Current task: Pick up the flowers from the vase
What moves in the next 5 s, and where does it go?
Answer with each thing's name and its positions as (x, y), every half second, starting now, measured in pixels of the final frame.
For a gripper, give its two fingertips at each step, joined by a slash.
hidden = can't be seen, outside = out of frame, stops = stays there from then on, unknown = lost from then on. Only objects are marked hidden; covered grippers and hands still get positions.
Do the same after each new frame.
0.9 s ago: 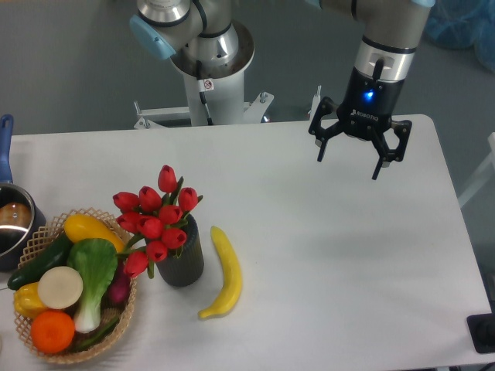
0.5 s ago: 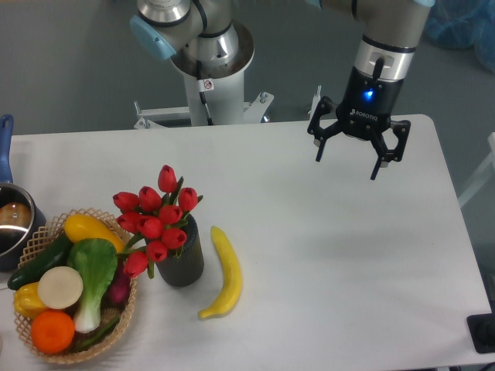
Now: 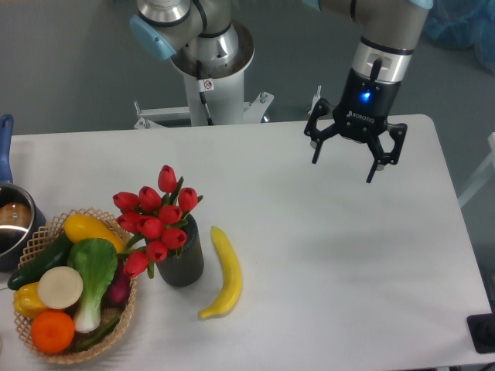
gripper: (366, 180)/(317, 162) (354, 187)/(307, 169) (336, 197)/(290, 176) (318, 209)/(275, 184) (261, 224)/(224, 193) (222, 237)/(189, 201) (208, 242)/(177, 205) (191, 240)/(163, 201) (178, 242)/(151, 202) (170, 239)/(151, 210) (168, 237)/(152, 213)

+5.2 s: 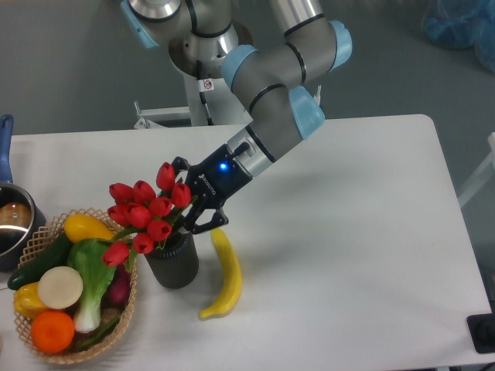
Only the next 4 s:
red tulip bouquet: (148, 216) (150, 209) (159, 193) (162, 172) (165, 153) (184, 140) (235, 135) (323, 142) (374, 162)
gripper: (168, 236)/(152, 213) (167, 232)/(150, 208) (175, 220)/(156, 194) (175, 202)/(155, 174) (179, 184)/(159, 154) (187, 171)/(167, 141) (235, 169)/(213, 141) (337, 171)/(309, 149) (386, 191)/(357, 172)

